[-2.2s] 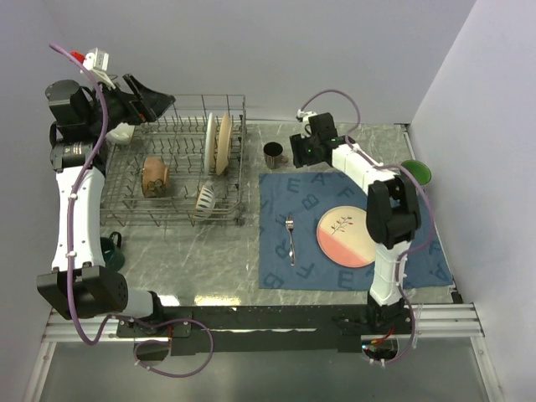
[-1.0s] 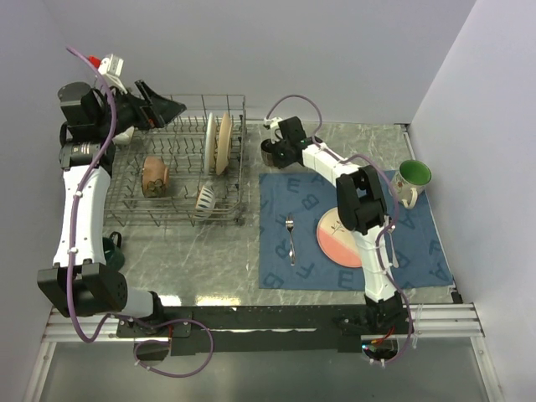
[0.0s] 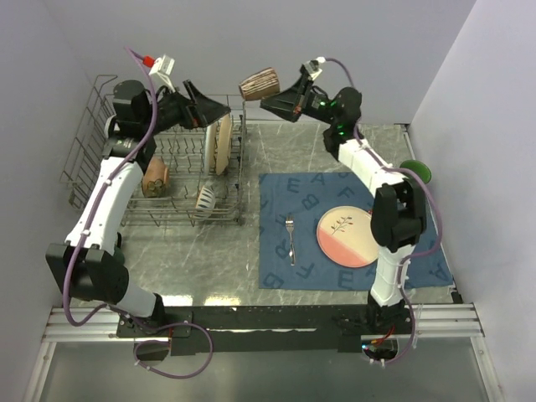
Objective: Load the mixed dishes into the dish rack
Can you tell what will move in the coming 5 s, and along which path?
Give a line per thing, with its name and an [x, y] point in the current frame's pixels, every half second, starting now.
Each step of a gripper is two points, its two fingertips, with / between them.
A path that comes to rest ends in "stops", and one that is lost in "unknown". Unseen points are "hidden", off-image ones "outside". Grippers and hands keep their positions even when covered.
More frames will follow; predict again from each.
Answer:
brown striped mug: [260, 85] [250, 89] [243, 93] [244, 94] [223, 86] [154, 88] [116, 143] [120, 161] [121, 155] stops
robot's left gripper: [213, 108]/[228, 108] [227, 94]/[239, 93] [235, 100]/[244, 99] [238, 104]/[248, 102] [228, 95]/[240, 91] [142, 94]/[159, 86] [105, 149]/[119, 135] [113, 166]/[124, 152] [113, 161]/[121, 146] [111, 162]/[117, 146] [114, 165]/[115, 148]
robot's right gripper: [261, 102]/[261, 103] [250, 110]/[249, 111] [241, 112]/[241, 114] [244, 110]/[235, 124] [245, 117]/[235, 135] [270, 132]/[265, 146] [279, 146]/[283, 154] [286, 160]/[291, 169] [287, 160]/[293, 169] [287, 160]/[293, 170] [288, 165]/[295, 174]

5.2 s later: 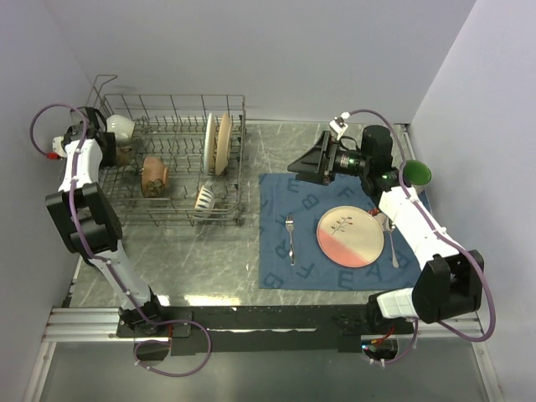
brown striped mug: [122, 155] [120, 154] [119, 157] [121, 157] [120, 157] [119, 159] [117, 162] [113, 165] stops
robot's left gripper: [116, 163]/[114, 146] [118, 158]/[114, 141] [119, 165]/[116, 149] [122, 164]/[119, 148] [119, 166]/[115, 147] [118, 173]/[114, 150] [118, 173]/[116, 147] [107, 144]/[113, 115] [82, 190]/[98, 156] [105, 260]/[118, 229] [108, 273]/[110, 242]
robot's right gripper: [289, 166]/[296, 175] [292, 168]/[299, 177] [293, 169]/[300, 178] [294, 170]/[302, 179] [296, 168]/[303, 178] [296, 163]/[303, 174] [294, 153]/[301, 167] [295, 149]/[305, 162] [301, 156]/[316, 164] [302, 164]/[318, 172] [305, 174]/[320, 180]

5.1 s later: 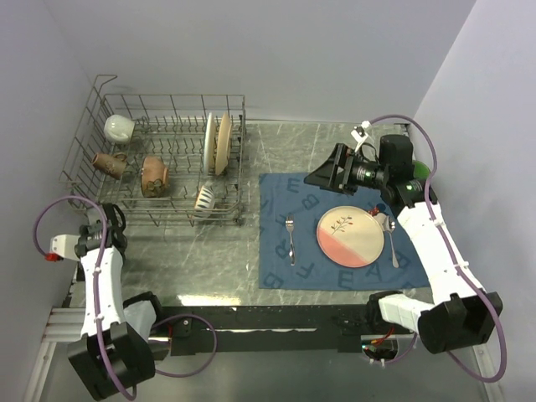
dark teal mug: [104, 254] [106, 253] [112, 250] [112, 223] [154, 181] [209, 143] [227, 156] [238, 165] [248, 174] [253, 179] [256, 176]
robot's left gripper: [109, 273]/[110, 243] [111, 273]/[108, 254] [108, 262]/[108, 261] [100, 232]/[100, 231] [145, 183]/[145, 182] [204, 139]/[204, 139] [232, 152]/[232, 152] [242, 156]/[241, 156] [253, 168]/[253, 168] [258, 178]/[258, 178] [259, 167]/[259, 167]
robot's right gripper: [305, 179]/[320, 185] [308, 188]/[323, 191] [308, 192]/[323, 196] [308, 195]/[323, 197] [282, 195]/[297, 192] [250, 155]/[262, 148] [247, 152]/[247, 143] [248, 166]/[245, 159] [256, 172]/[250, 172] [262, 180]/[254, 183] [257, 170]/[256, 170]

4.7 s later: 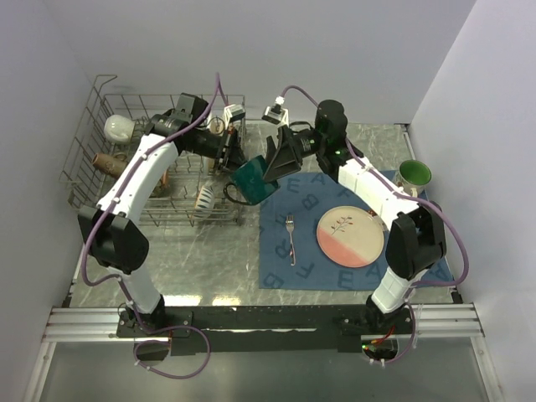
dark teal mug: [254, 181] [257, 175] [261, 178] [267, 213] [270, 239] [269, 241] [268, 243] [271, 243] [274, 224] [276, 184] [259, 164]
robot's left gripper: [258, 177]/[258, 177] [265, 159]/[265, 159] [255, 166]/[255, 166] [267, 207]/[268, 207] [270, 226]/[270, 226] [269, 228]/[270, 228] [269, 229]/[269, 229] [271, 230]/[271, 231] [265, 198]/[279, 202] [224, 146]/[247, 151] [215, 135]/[238, 141]
robot's right gripper: [260, 180]/[253, 182] [262, 162]/[269, 159] [291, 156]/[308, 143] [273, 199]/[275, 177] [268, 237]/[269, 221] [260, 236]/[260, 232] [258, 237]/[258, 236] [259, 241]/[259, 241] [264, 222]/[265, 221] [273, 169]/[273, 169] [256, 143]/[256, 143]

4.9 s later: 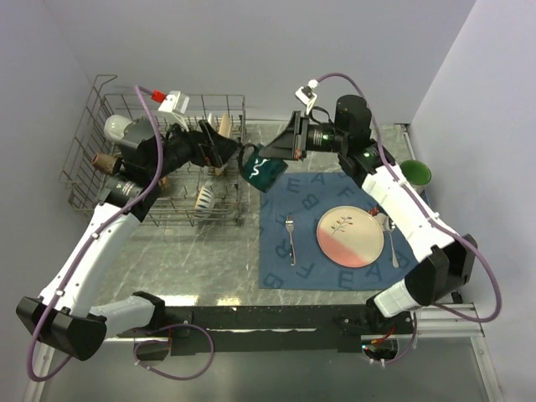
dark teal mug: [262, 168] [251, 151] [250, 149] [247, 152] [245, 156] [222, 149] [158, 146] [131, 162] [119, 175] [120, 181] [121, 186]
robot's left gripper: [219, 138]/[241, 143] [202, 115]/[228, 119] [222, 124]/[237, 124] [231, 133]/[240, 132] [239, 137]/[240, 137] [220, 134]/[222, 132] [135, 133]/[136, 130] [99, 168]/[98, 165] [96, 182]/[94, 179] [99, 186]/[97, 184] [101, 197]/[99, 195]
robot's right gripper: [259, 152]/[260, 152] [252, 130]/[252, 131] [252, 127]/[251, 129] [249, 129]/[249, 130] [245, 136]/[244, 137] [250, 117]/[246, 138] [276, 115]/[288, 131] [288, 136]/[303, 152] [292, 138]/[306, 155] [294, 142]/[309, 160] [294, 142]/[310, 159]

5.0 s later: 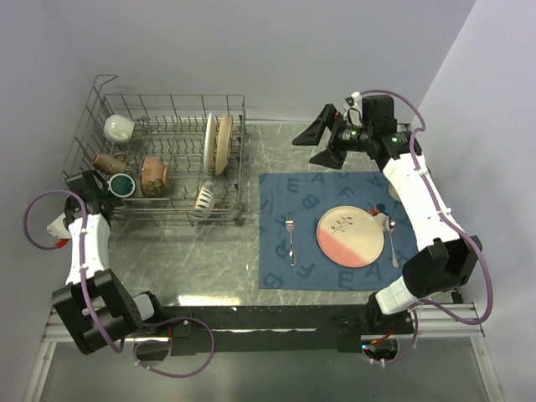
dark teal mug: [121, 186] [121, 187] [120, 189] [119, 190] [113, 189] [113, 186] [116, 184] [124, 175] [120, 178] [118, 187] [111, 189]
robot's left gripper: [101, 197]/[99, 196] [99, 198]/[97, 196] [99, 198]/[97, 196] [99, 197]/[97, 195] [92, 196]/[90, 194] [95, 188]/[93, 186] [96, 187]/[94, 185] [105, 172]/[103, 170] [99, 174]/[97, 172] [95, 187]/[93, 185] [86, 190]/[84, 188]
robot's right gripper: [294, 142]/[310, 159] [293, 143]/[308, 161] [292, 144]/[308, 162] [291, 144]/[307, 162] [289, 144]/[305, 162] [289, 144]/[304, 163] [288, 144]/[303, 162] [288, 146]/[303, 164] stops

